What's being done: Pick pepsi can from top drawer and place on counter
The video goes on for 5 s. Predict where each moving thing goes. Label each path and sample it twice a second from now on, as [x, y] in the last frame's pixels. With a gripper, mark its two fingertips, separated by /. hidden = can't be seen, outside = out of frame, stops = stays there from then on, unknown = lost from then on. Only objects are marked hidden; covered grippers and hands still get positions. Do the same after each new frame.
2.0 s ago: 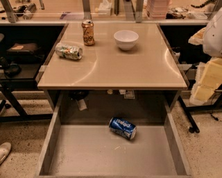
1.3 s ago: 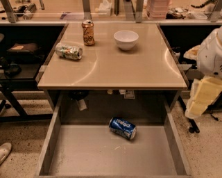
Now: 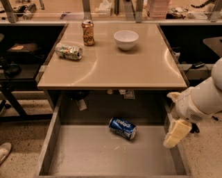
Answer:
robot gripper with yellow fingers: [165, 146]/[167, 95] [147, 152]/[154, 110] [139, 152]/[148, 112] [134, 151]/[145, 111] [129, 151]/[141, 111] [121, 148]/[134, 108] [117, 149]/[129, 110] [117, 149]/[128, 114] [117, 144]/[126, 118] [118, 141]/[126, 119] [118, 139]/[126, 120]

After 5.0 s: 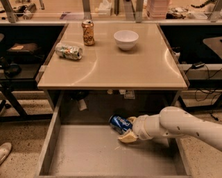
blue pepsi can: [122, 126] [129, 122] [138, 114] [146, 96] [150, 84] [152, 76] [154, 57] [150, 42] [145, 44] [141, 47] [140, 52]
robot gripper with yellow fingers: [118, 139]/[126, 120] [125, 134]/[133, 116] [136, 128]/[143, 108] [143, 110]/[151, 87] [147, 99]/[155, 76] [148, 91]/[156, 68] [150, 72]/[159, 47] [148, 58]/[154, 33] [144, 58]/[149, 35] [141, 60]/[144, 38] [140, 64]/[143, 43]

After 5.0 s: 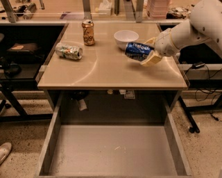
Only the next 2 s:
blue pepsi can: [140, 52] [140, 54] [141, 57] stops
robot gripper with yellow fingers: [140, 64]/[143, 43] [140, 64]/[143, 45] [141, 67]/[144, 49] stops

